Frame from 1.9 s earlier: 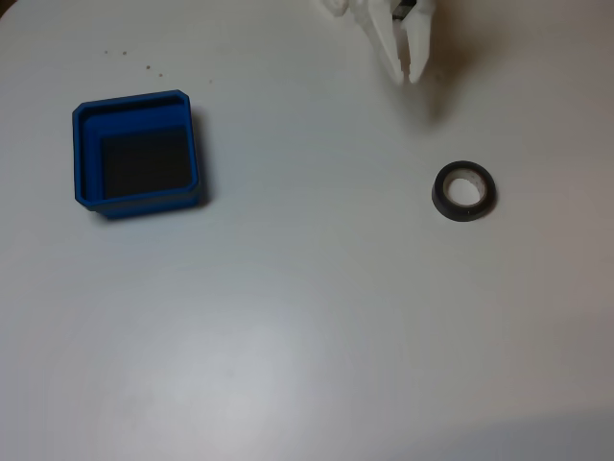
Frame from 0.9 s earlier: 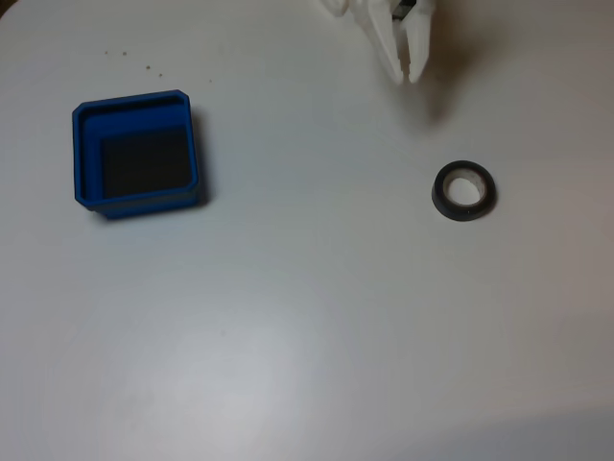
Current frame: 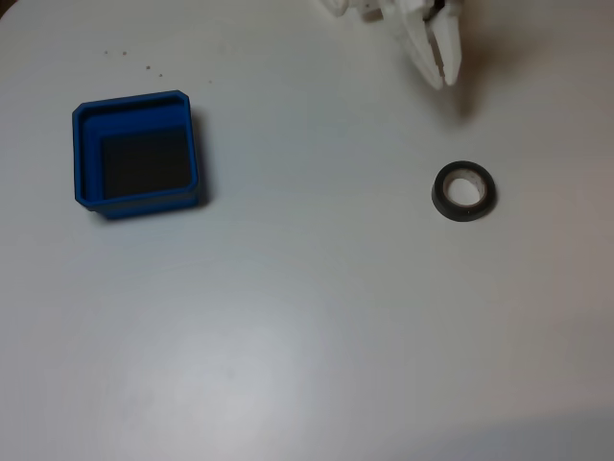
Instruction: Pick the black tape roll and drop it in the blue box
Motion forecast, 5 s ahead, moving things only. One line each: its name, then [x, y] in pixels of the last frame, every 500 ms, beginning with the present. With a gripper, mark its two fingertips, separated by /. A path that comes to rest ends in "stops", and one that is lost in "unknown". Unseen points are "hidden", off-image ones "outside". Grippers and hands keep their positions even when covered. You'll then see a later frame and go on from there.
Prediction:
white robot gripper: [439, 87]/[451, 85] [442, 109]/[454, 105] [446, 127]/[459, 123] [456, 133]/[472, 128] [456, 163]/[472, 159] [432, 186]/[449, 182] [432, 191]/[451, 187] [430, 195]/[450, 191] [435, 195]/[459, 189] [457, 193]/[479, 186] [452, 195]/[475, 188]

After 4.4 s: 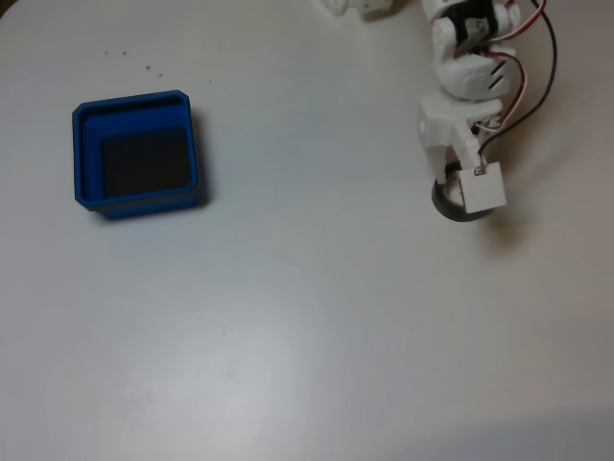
white robot gripper: [458, 193]/[480, 185] [453, 195]/[475, 187] [450, 196]/[472, 189] [447, 196]/[469, 190] [440, 196]/[466, 190] [440, 196]/[473, 189] [436, 195]/[469, 190] [430, 194]/[463, 190] [428, 195]/[461, 191] [428, 195]/[461, 191] [428, 195]/[450, 191]

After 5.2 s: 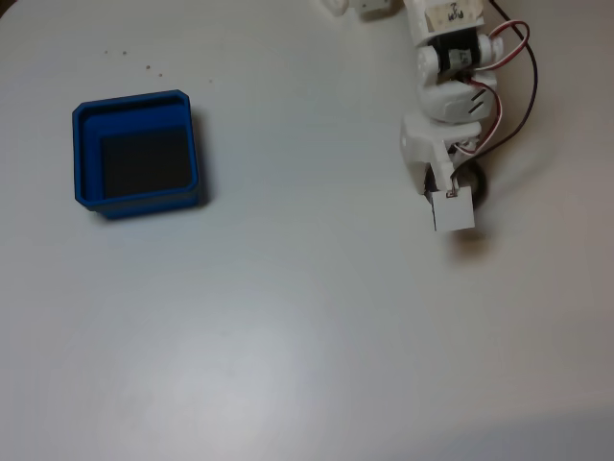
black tape roll: [456, 182] [451, 166] [369, 156] [268, 149] [167, 142] [140, 141] [136, 150] [137, 163] [140, 169] stops
white robot gripper: [428, 195]/[442, 191] [424, 179]/[437, 175] [344, 162]/[357, 161] [245, 145]/[257, 147] [146, 128]/[157, 132] [121, 125]/[131, 130] [119, 133]/[128, 139] [121, 147]/[130, 153] [123, 152]/[132, 158] [123, 152]/[135, 167] [152, 157]/[166, 168]

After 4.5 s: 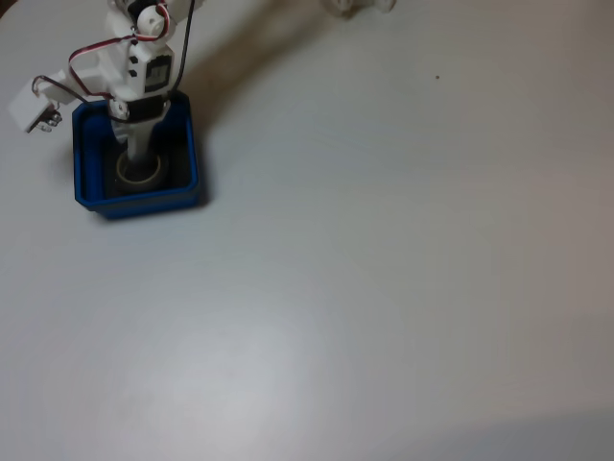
white robot gripper: [123, 152]/[135, 167] [152, 157]/[166, 168] [180, 161]/[197, 169] [337, 205]/[358, 206] [437, 206]/[457, 202] [443, 185]/[462, 182] [411, 138]/[430, 137] [391, 96]/[407, 95] [382, 77]/[396, 77] [380, 85]/[389, 84] [384, 95]/[393, 93]

